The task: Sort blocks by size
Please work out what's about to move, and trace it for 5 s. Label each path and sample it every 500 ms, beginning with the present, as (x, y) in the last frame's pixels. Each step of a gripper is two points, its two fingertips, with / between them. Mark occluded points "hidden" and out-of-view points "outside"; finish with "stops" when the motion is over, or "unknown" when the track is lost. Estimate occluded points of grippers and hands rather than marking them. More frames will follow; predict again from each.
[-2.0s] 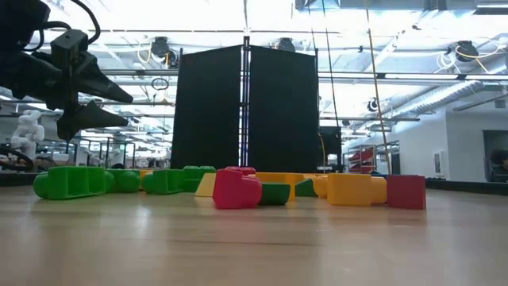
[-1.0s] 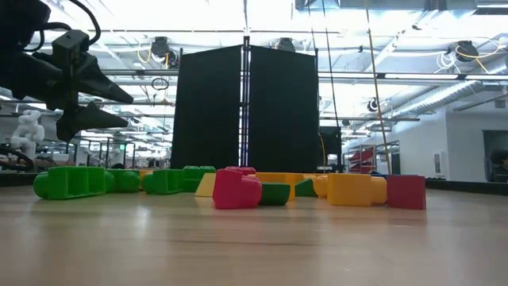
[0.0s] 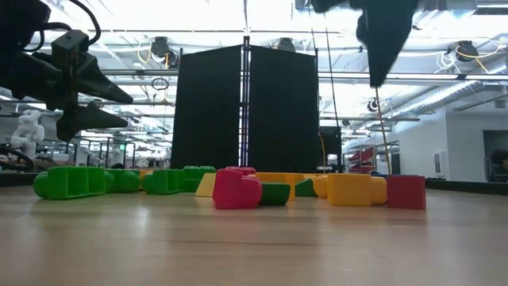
dark red wooden block: (406, 191) (406, 191) (409, 192) (380, 144) (328, 72) hidden hidden hidden hidden hidden hidden
robot's right gripper: (377, 81)/(377, 90) (424, 179)/(405, 169) (406, 212)/(399, 203) (409, 196)/(408, 194) outside outside outside outside/(150, 7) (295, 87)/(293, 92) (262, 161)/(259, 162) (274, 196)/(268, 189)

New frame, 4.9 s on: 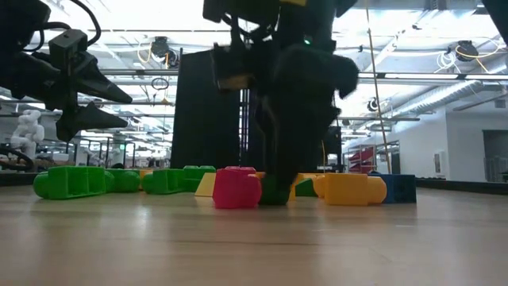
dark green half-round block: (273, 194) (266, 161) (258, 127) (254, 107) hidden hidden hidden hidden hidden hidden hidden
robot's right gripper: (275, 191)/(268, 185) (259, 202)/(258, 195) (270, 204)/(271, 201) outside/(133, 15) outside outside outside (204, 117)/(204, 117) (207, 159)/(189, 150) (216, 196)/(193, 186) (231, 197)/(213, 190)

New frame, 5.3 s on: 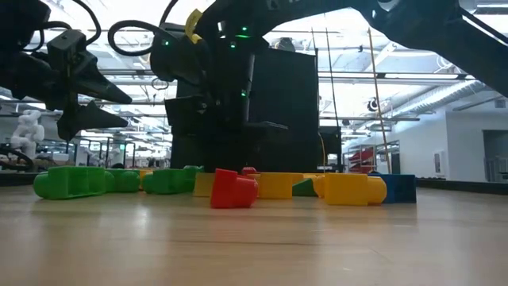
pale yellow wedge block: (206, 185) (204, 185) (204, 185) (200, 185) (194, 185) (197, 184) (212, 154) (257, 34) hidden hidden hidden
robot's right gripper: (222, 195)/(215, 193) (229, 195)/(218, 190) (227, 188)/(200, 177) (193, 185)/(161, 168) (208, 192)/(183, 179) (209, 194)/(193, 187) (208, 166)/(200, 162) outside/(294, 3) outside outside outside

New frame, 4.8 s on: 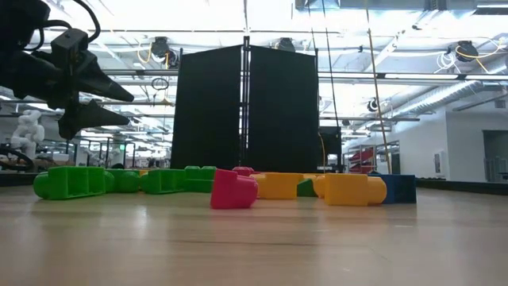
dark blue block: (398, 189) (398, 189) (398, 189) (398, 189) (399, 189) (400, 184) (395, 161) hidden hidden hidden hidden
robot's right gripper: outside (411, 65)/(416, 67) (383, 116)/(390, 126) (404, 164)/(398, 162) (397, 183)/(388, 178) (408, 207)/(402, 202) (400, 140)/(398, 141) outside outside (426, 48)/(466, 64) (384, 126)/(416, 122)

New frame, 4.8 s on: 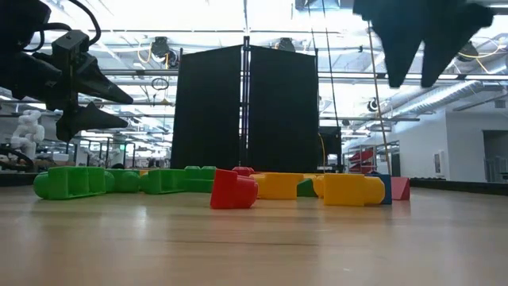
robot's right gripper: (393, 92)/(424, 90) (382, 164)/(418, 160) (369, 183)/(408, 183) (385, 198)/(419, 196) (387, 207)/(408, 205) (392, 196)/(396, 196) (395, 111)/(395, 111) outside outside (419, 102)/(452, 95) (398, 162)/(434, 167)

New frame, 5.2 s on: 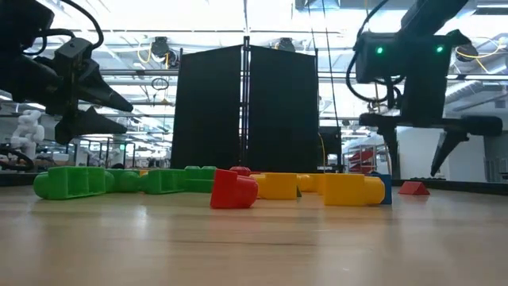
red triangular block: (414, 188) (411, 188) (411, 188) (410, 188) (410, 188) (373, 130) hidden hidden hidden hidden hidden
robot's left gripper: (126, 132)/(131, 112) (125, 137)/(132, 120) (125, 140)/(132, 125) (124, 142)/(132, 127) (124, 142)/(132, 128) (124, 142)/(132, 128) (124, 142)/(132, 127) (124, 143)/(133, 126) (128, 138)/(135, 119) (127, 138)/(134, 118) (125, 142)/(131, 122)
robot's right gripper: (398, 170)/(434, 175) (391, 180)/(424, 186) (397, 189)/(432, 194) (405, 200)/(428, 202) (404, 196)/(420, 196) (366, 132)/(380, 133) outside outside (425, 10)/(477, 37) (331, 94)/(350, 97) (350, 159)/(364, 153)

